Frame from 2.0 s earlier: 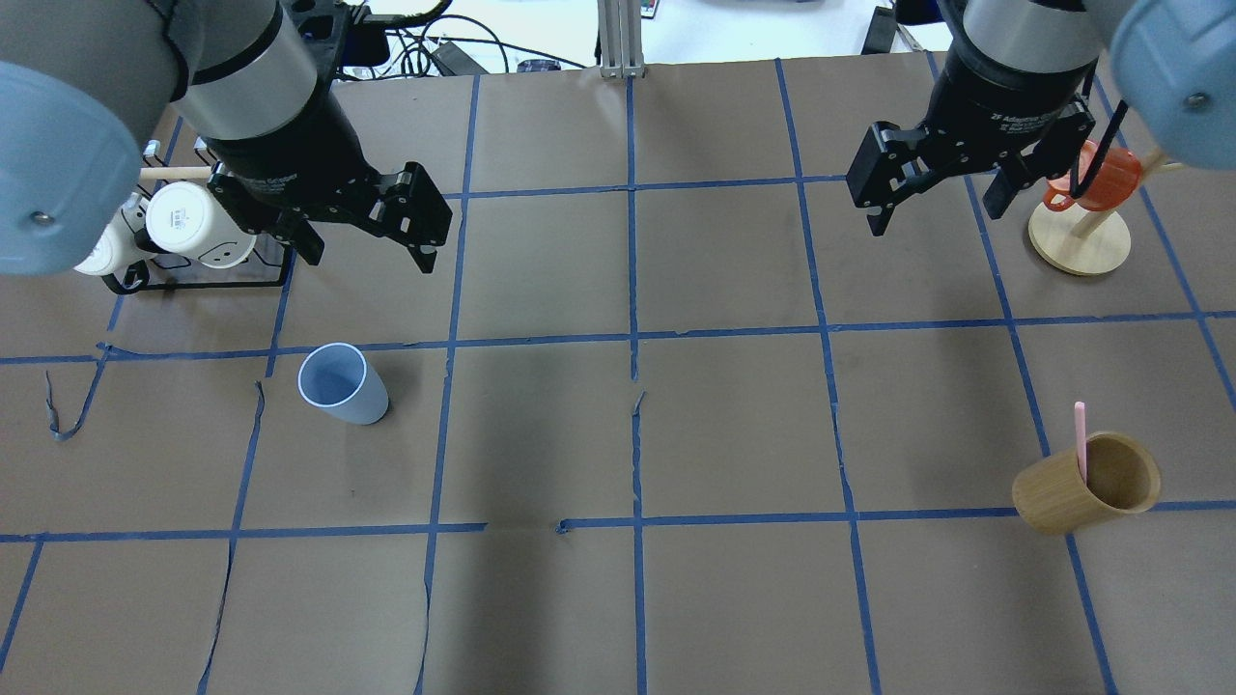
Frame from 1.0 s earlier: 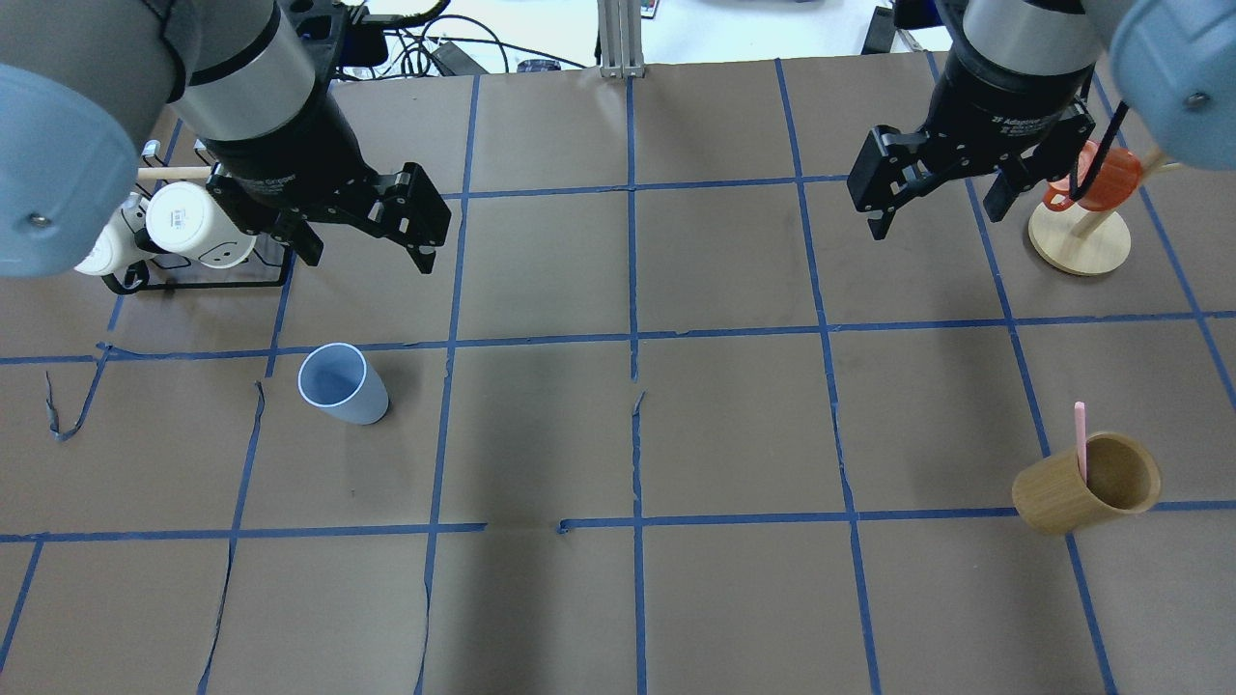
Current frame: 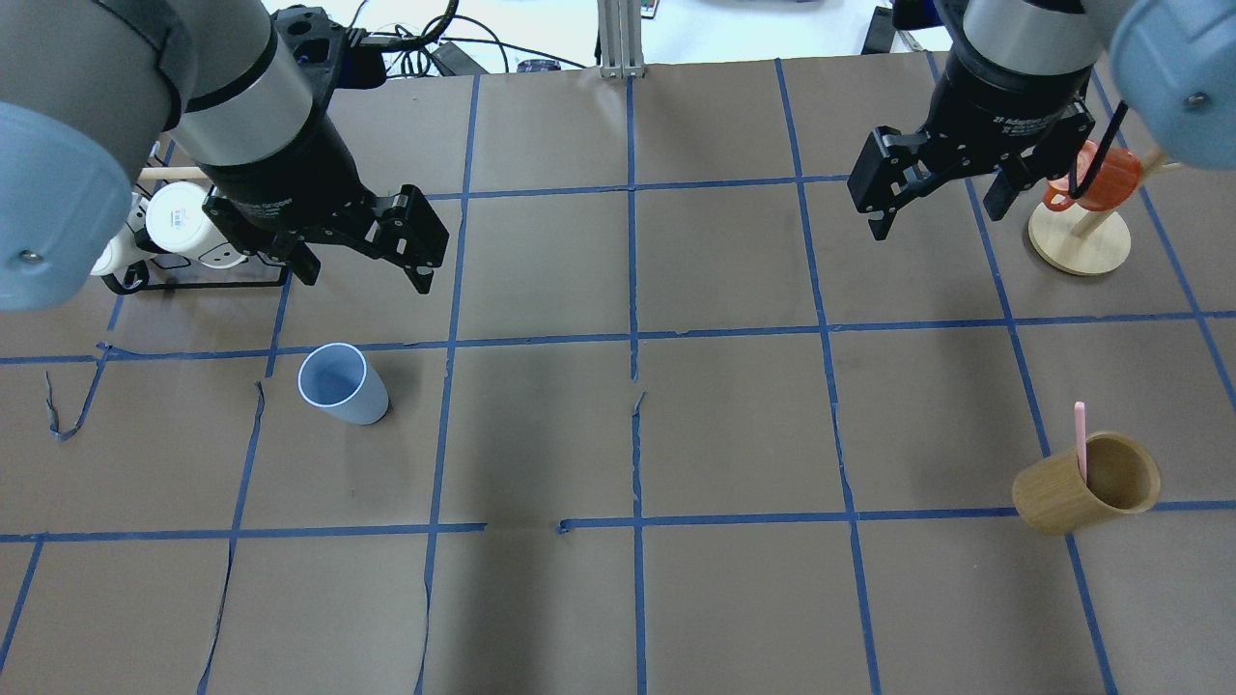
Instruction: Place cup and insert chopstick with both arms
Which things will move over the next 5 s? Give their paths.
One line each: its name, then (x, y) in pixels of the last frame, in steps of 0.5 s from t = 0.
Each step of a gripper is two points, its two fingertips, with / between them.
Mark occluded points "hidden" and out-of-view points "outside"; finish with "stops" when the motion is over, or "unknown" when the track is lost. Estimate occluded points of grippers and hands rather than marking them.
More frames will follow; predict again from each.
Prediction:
robot's left gripper: (320, 276)/(423, 282) (320, 281)/(423, 287) (320, 281)/(423, 287) (319, 280)/(422, 286) (313, 278)/(416, 283) (307, 276)/(410, 280) (301, 275)/(404, 277) (302, 275)/(404, 278) (304, 283)/(402, 284) (330, 338)/(409, 341) (320, 368)/(396, 375)
robot's right gripper: (880, 230)/(987, 214) (881, 230)/(987, 214) (880, 231)/(986, 215) (880, 232)/(986, 216) (879, 236)/(985, 220) (881, 236)/(987, 219) (895, 241)/(996, 215) (1028, 276)/(1103, 242) (1069, 305)/(1119, 265) (1091, 347)/(1127, 301) (1077, 395)/(1112, 342)

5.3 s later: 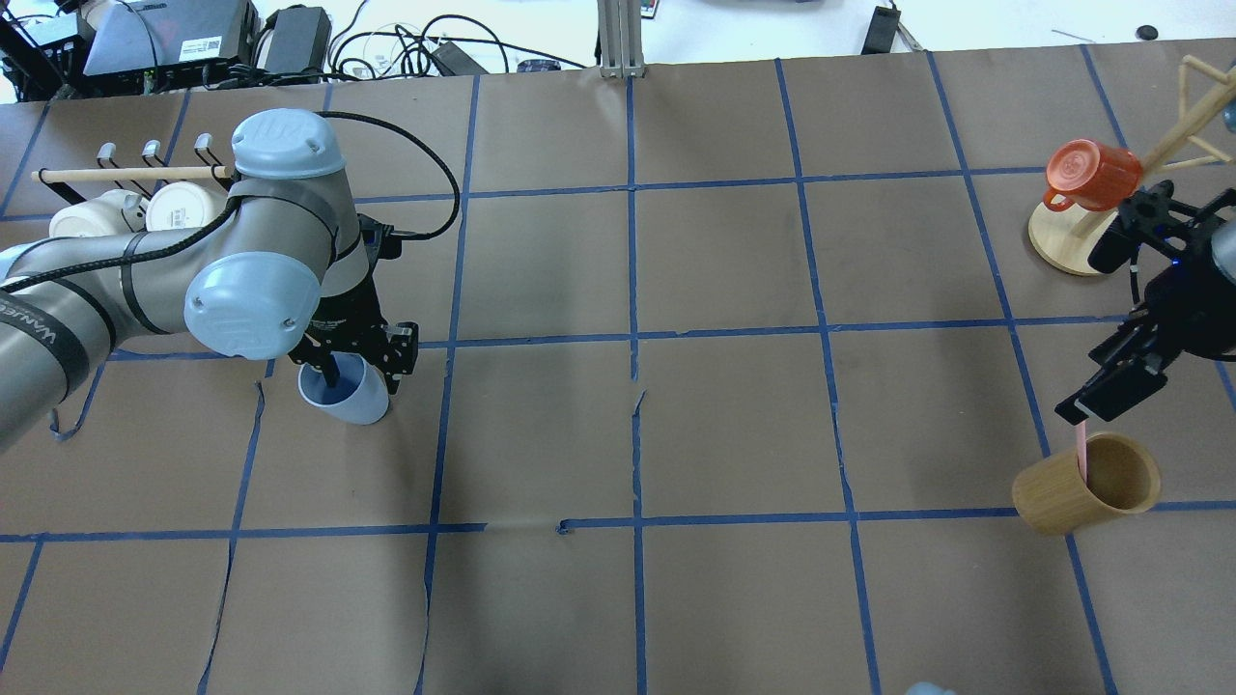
light blue cup: (344, 384) (342, 387) (359, 379) (476, 346) (593, 307) (642, 287) (653, 275) stops
pink chopstick: (1081, 461) (1083, 468) (1085, 473) (1080, 473) (1076, 475) (1118, 462) (1166, 407) (1151, 339) (997, 260) (794, 200) (704, 194)
wooden cup: (1085, 483) (1085, 483) (1085, 483) (1083, 487) (1063, 500) (1072, 508) stops
robot's left gripper: (332, 380)/(396, 385) (366, 388)/(373, 389) (385, 374)/(388, 374) (493, 342)/(497, 342) (619, 292)/(623, 291) (676, 270)/(680, 269) (660, 265)/(703, 249) (621, 205)/(702, 180) (499, 217)/(595, 202) (334, 255)/(440, 239) (289, 248)/(392, 237)
robot's right gripper: (1065, 413)/(1100, 362) (1050, 428)/(1076, 391) (1065, 422)/(1081, 402) (1074, 413)/(1085, 400) (1083, 406)/(1087, 400) (1127, 388)/(1132, 382) (1179, 329)/(1183, 324) (1190, 248)/(1196, 243) (1040, 173)/(1047, 169) (808, 117)/(815, 112) (680, 112)/(687, 108)

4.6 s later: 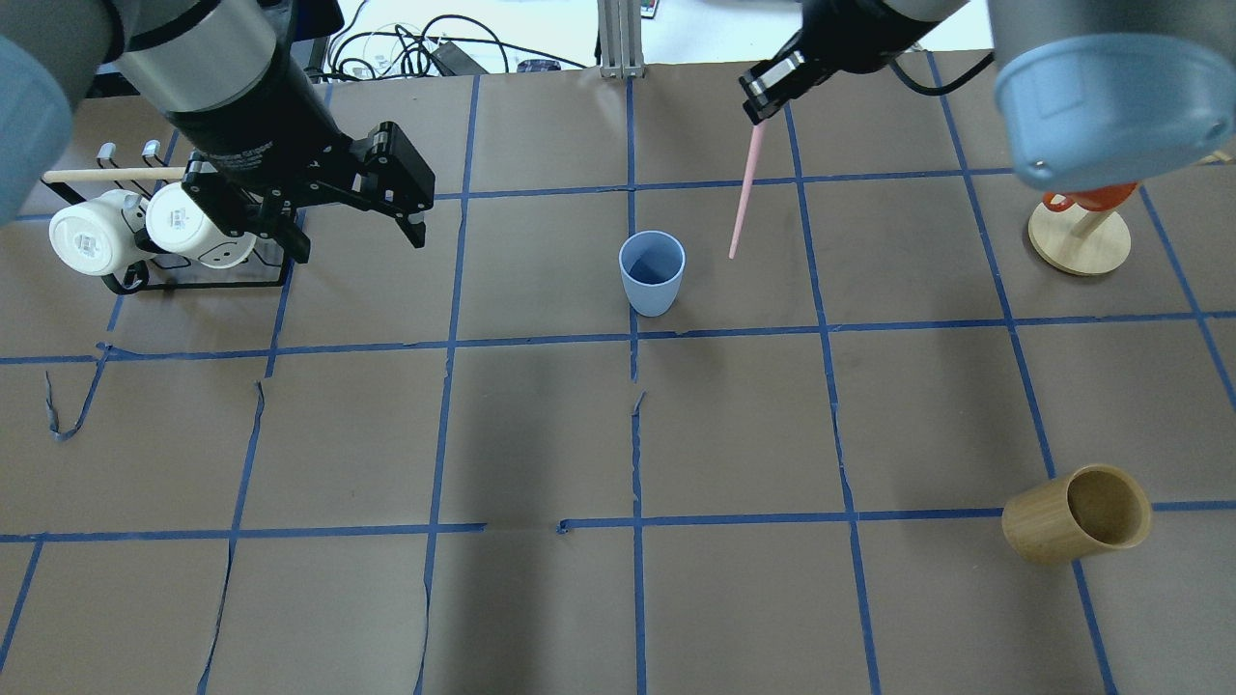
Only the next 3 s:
pink chopstick: (745, 189) (692, 195) (638, 201) (641, 216) (641, 227) (651, 270) (641, 282)
robot's left gripper: (315, 254)/(420, 239) (288, 247)/(391, 236) stops
robot's right gripper: (761, 112)/(769, 107) (668, 115)/(675, 111) (640, 131)/(647, 127) (642, 149)/(649, 145) (642, 162)/(653, 156) (625, 163)/(684, 131) (675, 159)/(756, 129)

